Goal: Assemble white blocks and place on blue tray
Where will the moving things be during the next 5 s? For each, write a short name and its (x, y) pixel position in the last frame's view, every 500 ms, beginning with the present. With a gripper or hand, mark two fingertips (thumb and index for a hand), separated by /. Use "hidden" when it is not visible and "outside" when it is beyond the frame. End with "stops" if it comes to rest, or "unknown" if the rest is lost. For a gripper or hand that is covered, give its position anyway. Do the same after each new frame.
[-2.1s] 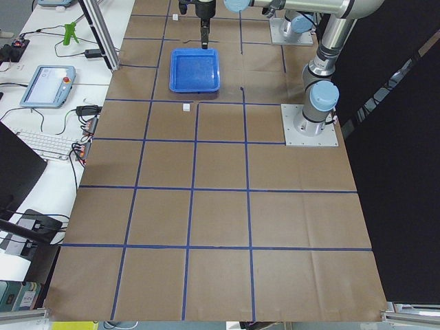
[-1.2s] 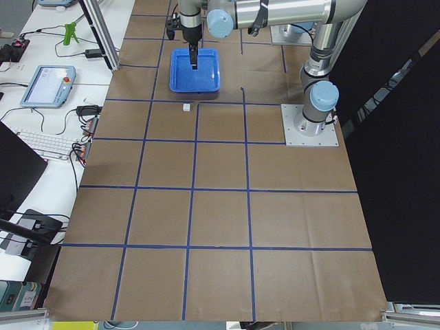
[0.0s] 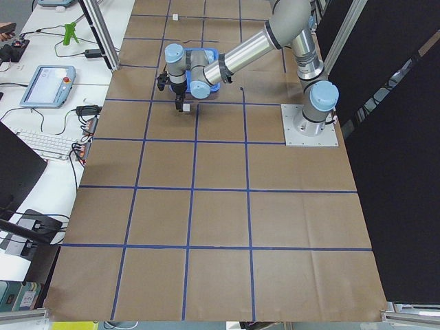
white block: (186, 107) (186, 107) (187, 103) (191, 87) (195, 71) (196, 70) (197, 71) stops
black phone: hidden hidden (25, 20) (32, 20) (39, 19) stops
human hand: (12, 35)/(16, 26) (12, 29)/(17, 20) (12, 26)/(18, 18) (12, 34)/(18, 28) (11, 41)/(17, 37) (9, 44)/(15, 41) (7, 46)/(12, 44) stops
robot's left gripper: (181, 111)/(184, 98) (184, 111)/(186, 101) (186, 109)/(187, 104) (182, 91)/(185, 87) (191, 71)/(196, 68) (192, 70)/(198, 70) (194, 71)/(200, 71) (196, 73)/(202, 73) (192, 69)/(205, 69) (195, 57)/(210, 56) (208, 48)/(226, 42)
robot's right gripper: outside outside outside outside outside outside (183, 0)/(169, 0) (185, 8)/(171, 9) (185, 14)/(171, 13) (184, 17)/(171, 17) (183, 18)/(172, 18)

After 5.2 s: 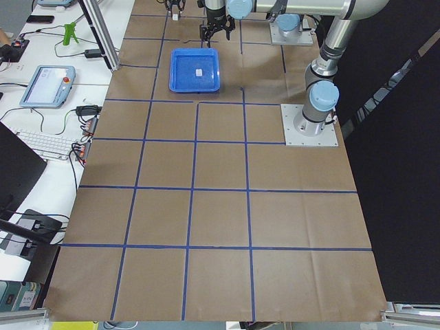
white block: (175, 17) (174, 14) (175, 20) (178, 31) (181, 43) (187, 57) (192, 63) (196, 66) (198, 68) stops
robot's left gripper: (210, 47)/(227, 40) (212, 45)/(223, 34) (214, 45)/(216, 33) stops
robot's right gripper: (182, 18)/(172, 18) (178, 17)/(173, 16) (176, 12)/(171, 12) (181, 24)/(175, 24) (186, 44)/(180, 44) (192, 60)/(186, 60) (197, 66)/(191, 66) (201, 68)/(195, 68) stops

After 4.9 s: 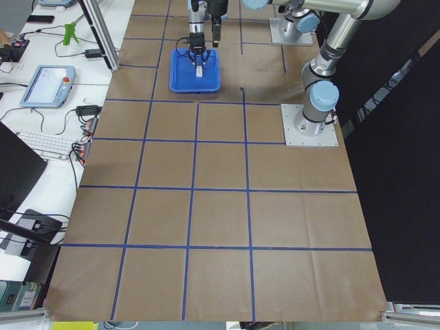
robot's right gripper: (203, 70)/(197, 70) (203, 70)/(198, 70) (203, 70)/(198, 70) (204, 70)/(197, 70) (204, 70)/(197, 70) (205, 70)/(196, 70) (206, 64)/(191, 64) (201, 47)/(186, 45) (197, 29)/(185, 23) (198, 8)/(191, 0) outside

